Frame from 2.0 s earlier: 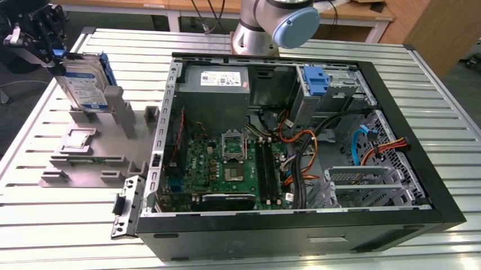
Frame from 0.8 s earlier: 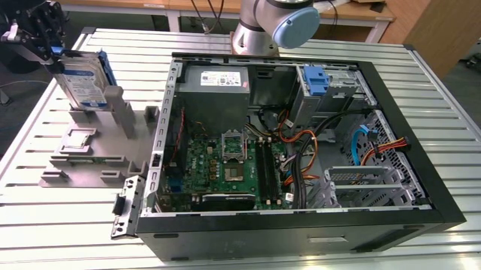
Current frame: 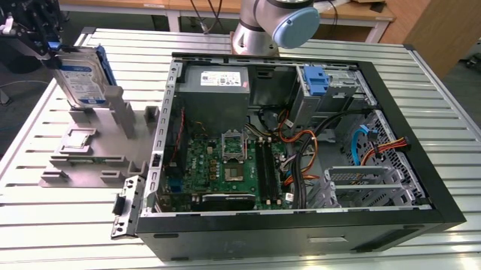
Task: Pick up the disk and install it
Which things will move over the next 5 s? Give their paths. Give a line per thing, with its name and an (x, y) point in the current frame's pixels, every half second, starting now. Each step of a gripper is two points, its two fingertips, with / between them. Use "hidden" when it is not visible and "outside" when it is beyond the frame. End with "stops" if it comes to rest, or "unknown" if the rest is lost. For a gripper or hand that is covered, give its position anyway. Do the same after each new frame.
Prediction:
hard disk in blue caddy: (85, 78) (84, 76) (83, 75) (83, 73) (82, 73) (82, 72) (81, 71) stops
gripper: (56, 68)/(63, 60) (55, 66)/(61, 57) (54, 64)/(60, 56) (53, 63)/(59, 55) (53, 63)/(59, 54) (52, 62)/(59, 53) (52, 61)/(58, 52) (51, 60)/(58, 51) stops

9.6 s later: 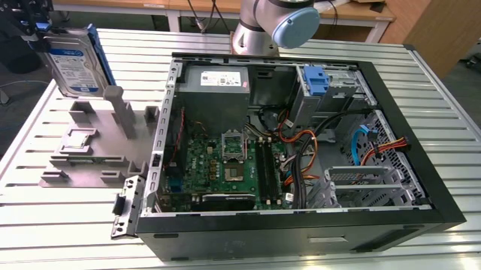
hard disk in blue caddy: (78, 63) (78, 63) (77, 62) (77, 61) (76, 59) (75, 58) (75, 57) (74, 55) (73, 54) (73, 52) (72, 50)
gripper: (46, 52)/(53, 43) (45, 51)/(52, 43) (45, 50)/(52, 42) (44, 49)/(51, 40) (43, 47)/(50, 39) (42, 46)/(50, 37) (41, 44)/(48, 35) (40, 42)/(47, 33) (39, 40)/(46, 32) (38, 38)/(45, 30) (37, 37)/(44, 29)

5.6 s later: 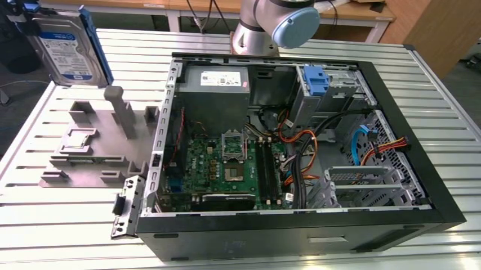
hard disk in blue caddy: (71, 48) (70, 47) (69, 45) (68, 44) (67, 43) (66, 41) (65, 37) (64, 34) (63, 33) stops
gripper: (35, 35)/(43, 27) (34, 33)/(42, 25) (33, 31)/(41, 23) (32, 30)/(41, 22) (31, 28)/(39, 20) (30, 26)/(38, 18) (27, 21)/(35, 13) (25, 17)/(34, 9) stops

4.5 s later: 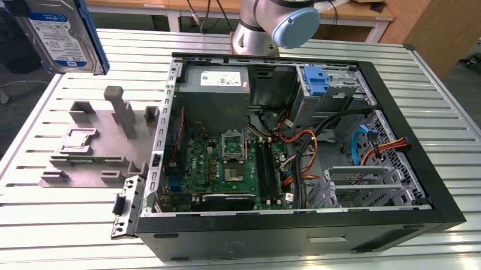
hard disk in blue caddy: (64, 32) (65, 30) (66, 29) (65, 26) (64, 23) (62, 19) (60, 15) (59, 12) stops
gripper: (25, 16)/(34, 8) (25, 15)/(34, 8) (28, 13)/(36, 5) (26, 11)/(34, 2) (23, 6)/outside (21, 2)/outside outside outside stops

